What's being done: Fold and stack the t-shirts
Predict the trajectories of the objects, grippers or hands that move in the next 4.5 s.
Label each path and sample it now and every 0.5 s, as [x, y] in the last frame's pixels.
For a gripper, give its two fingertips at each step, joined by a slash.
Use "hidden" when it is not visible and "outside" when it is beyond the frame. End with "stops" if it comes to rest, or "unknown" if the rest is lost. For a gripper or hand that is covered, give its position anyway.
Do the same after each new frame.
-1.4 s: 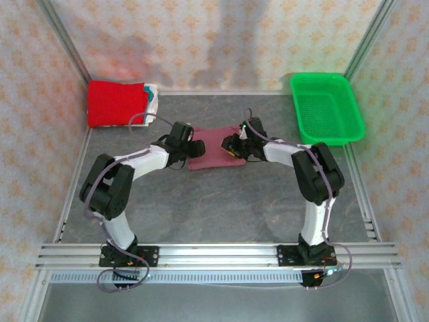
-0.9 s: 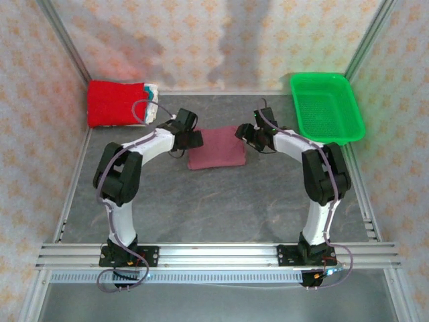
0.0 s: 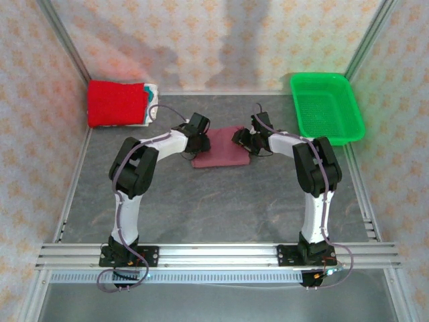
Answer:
folded mauve t-shirt: [220, 147] [214, 143] [191, 115] [162, 88] [141, 83] [128, 89] [126, 91] stops
left gripper: [206, 144]/[206, 148] [200, 140]/[200, 143] [184, 108]/[184, 112] [157, 80]/[157, 84] [132, 77]/[132, 81] [114, 85]/[115, 89] [113, 111]/[129, 110] [113, 140]/[145, 131] [117, 155]/[149, 148] [120, 152]/[153, 146]
right gripper: [247, 149]/[234, 139] [246, 142]/[238, 135] [245, 144]/[241, 138] [245, 151]/[243, 145] [246, 156]/[244, 150] [246, 159]/[243, 153] [266, 152]/[280, 153] [287, 144]/[318, 153] [293, 146]/[325, 157] [292, 143]/[324, 153]

